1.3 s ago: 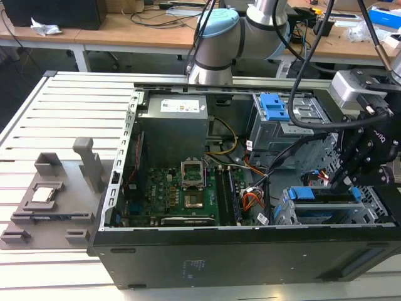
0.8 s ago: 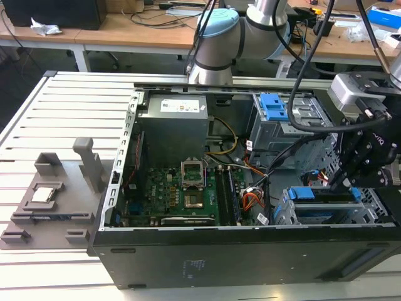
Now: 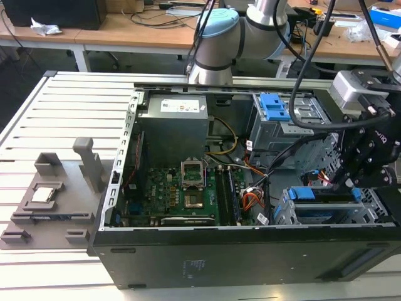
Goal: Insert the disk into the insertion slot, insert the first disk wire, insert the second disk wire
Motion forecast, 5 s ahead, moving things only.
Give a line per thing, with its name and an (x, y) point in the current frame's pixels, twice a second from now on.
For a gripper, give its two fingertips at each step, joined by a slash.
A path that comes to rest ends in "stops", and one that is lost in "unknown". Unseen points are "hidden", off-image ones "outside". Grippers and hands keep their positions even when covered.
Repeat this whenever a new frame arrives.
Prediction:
gripper: (338, 182)/(342, 189) (345, 173)/(348, 180) (351, 170)/(351, 171) (354, 166)/(354, 167) (354, 166)/(354, 167) (353, 165)/(354, 167) (349, 162)/(355, 172) (321, 158)/(326, 167) (315, 161)/(320, 171) (313, 165)/(318, 174) (314, 169)/(320, 178)

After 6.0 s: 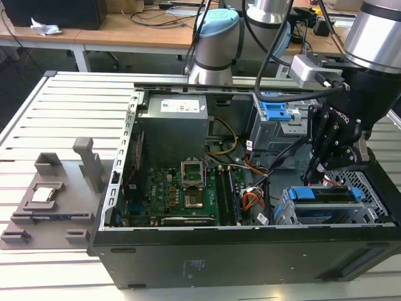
blue data cable with black connector: (310, 177) (312, 180) (316, 183) (320, 185) (321, 185) (322, 185) stops
gripper: (316, 173)/(317, 175) (318, 176)/(319, 178) (320, 177)/(321, 179) (325, 182)/(327, 184) (328, 182)/(329, 184) (329, 181)/(331, 183) (329, 181)/(331, 183) (330, 183)/(331, 185) (330, 185)/(331, 187) (329, 185)/(331, 188) (332, 176)/(336, 183)

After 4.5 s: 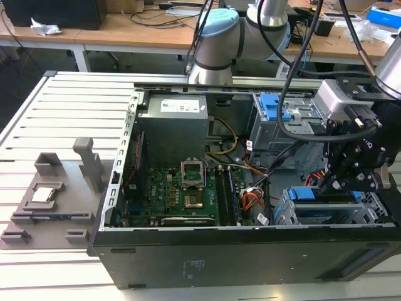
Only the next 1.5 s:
gripper: (329, 185)/(331, 188) (332, 176)/(336, 183) (337, 171)/(337, 172) (339, 168)/(339, 168)

